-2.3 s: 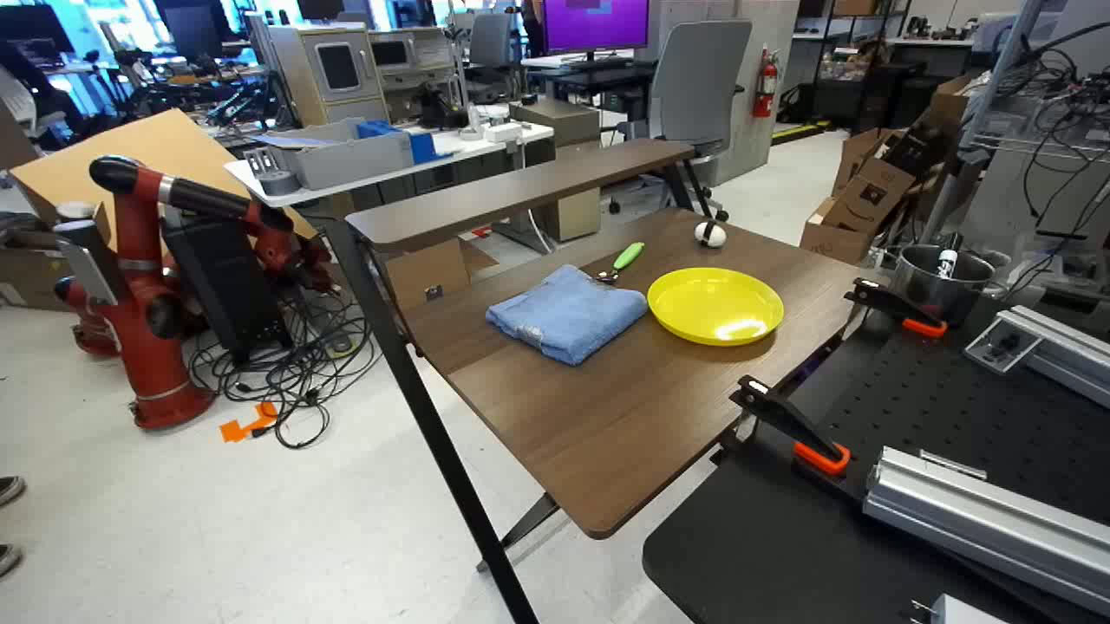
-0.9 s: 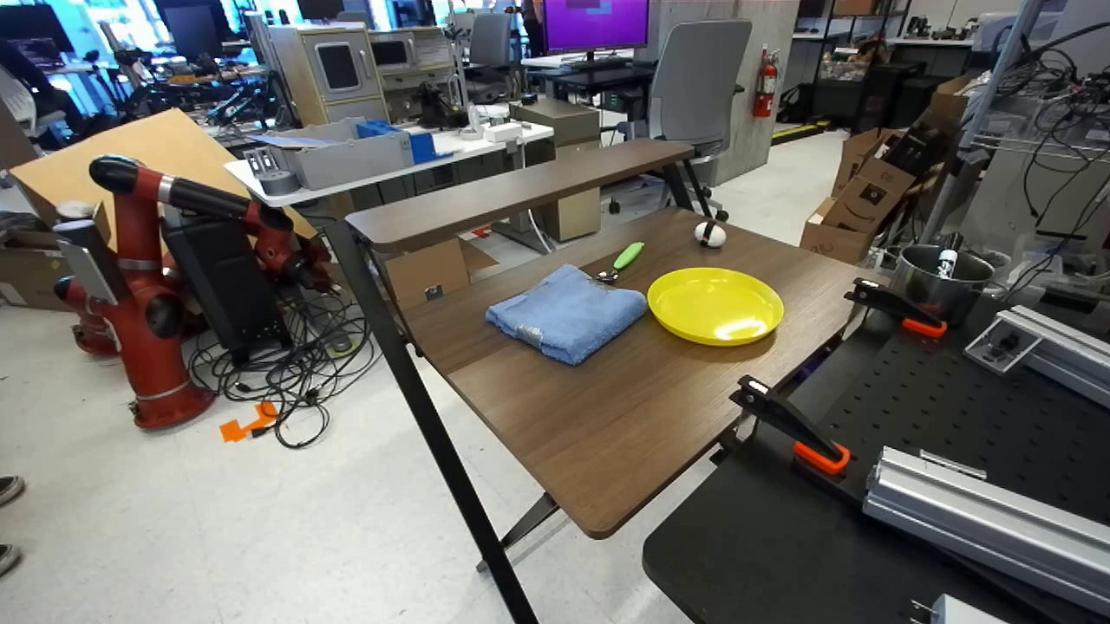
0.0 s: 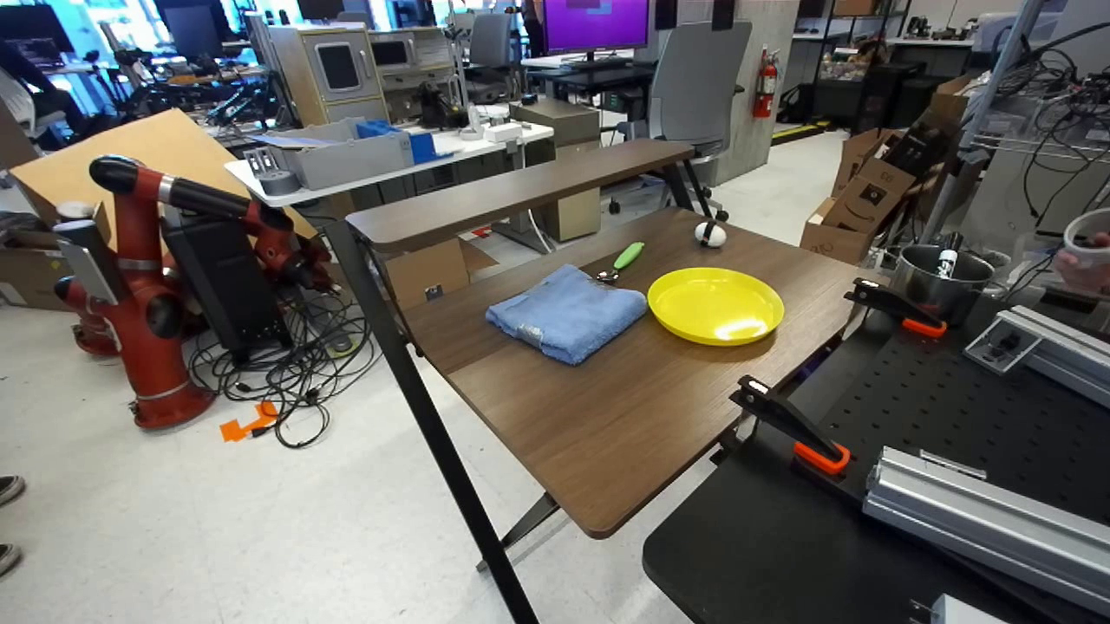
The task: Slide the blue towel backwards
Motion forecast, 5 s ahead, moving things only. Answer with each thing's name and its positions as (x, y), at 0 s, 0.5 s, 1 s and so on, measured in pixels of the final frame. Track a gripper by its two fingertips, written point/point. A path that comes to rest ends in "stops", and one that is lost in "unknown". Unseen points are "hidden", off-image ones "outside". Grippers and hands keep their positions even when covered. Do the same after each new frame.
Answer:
gripper: (722, 28)/(670, 29) (714, 32)/(662, 34) (712, 34)/(659, 36) (665, 84)/(609, 91) (615, 150)/(560, 164) (599, 194)/(545, 212) (593, 225)/(541, 245) (584, 259)/(534, 280) (577, 284)/(528, 307) (581, 298)/(533, 322) (578, 304)/(530, 329)

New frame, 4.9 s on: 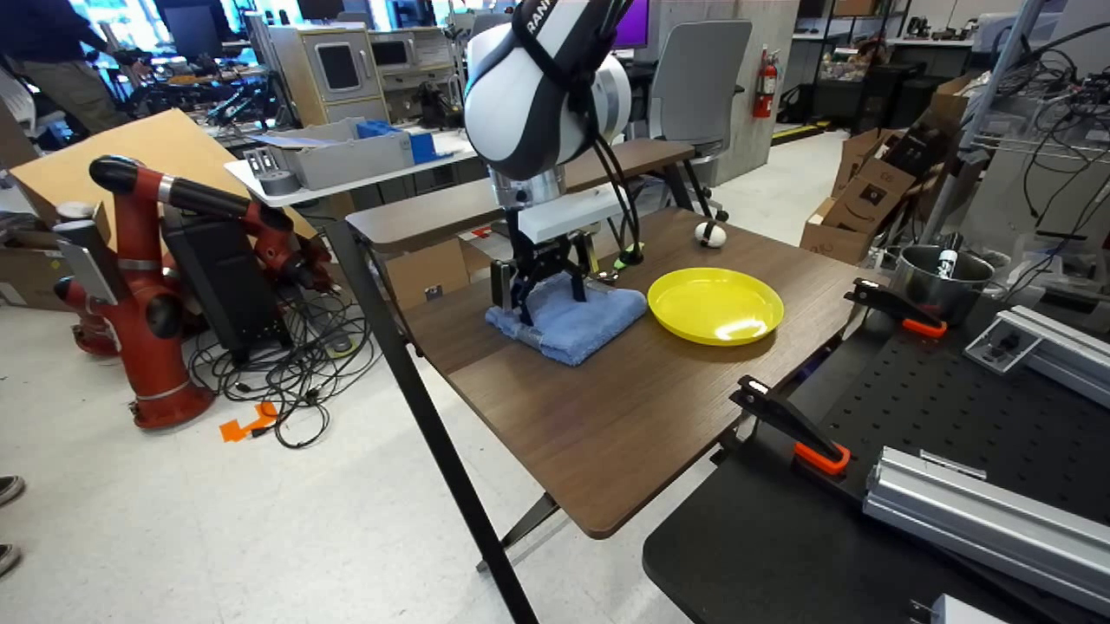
folded blue towel: (565, 315) (560, 328) (556, 340) (566, 356) (578, 373) (591, 391) (613, 397) (635, 401) (641, 388) stops
gripper: (579, 303)/(531, 327) (570, 328)/(523, 359) (567, 337)/(521, 373) (567, 350)/(521, 390) (579, 367)/(532, 410) (601, 381)/(556, 427) (626, 393)/(583, 442) (645, 387)/(604, 437) (651, 338)/(610, 382) (673, 305)/(629, 350) (697, 275)/(652, 319)

